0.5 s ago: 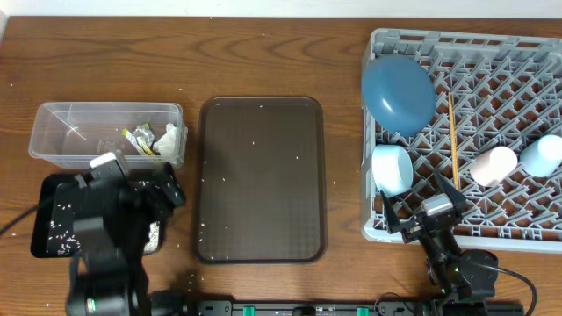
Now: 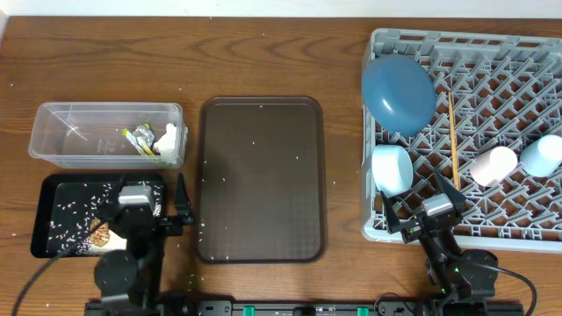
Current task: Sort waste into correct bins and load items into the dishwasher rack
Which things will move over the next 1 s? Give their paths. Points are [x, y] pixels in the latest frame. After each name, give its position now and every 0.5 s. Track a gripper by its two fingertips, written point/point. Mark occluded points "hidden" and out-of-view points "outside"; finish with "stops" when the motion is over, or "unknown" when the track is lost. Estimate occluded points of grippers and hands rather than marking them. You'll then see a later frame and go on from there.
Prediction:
left gripper: [123, 174]/[181, 173] [140, 179]/[191, 177] [140, 179]/[191, 177]

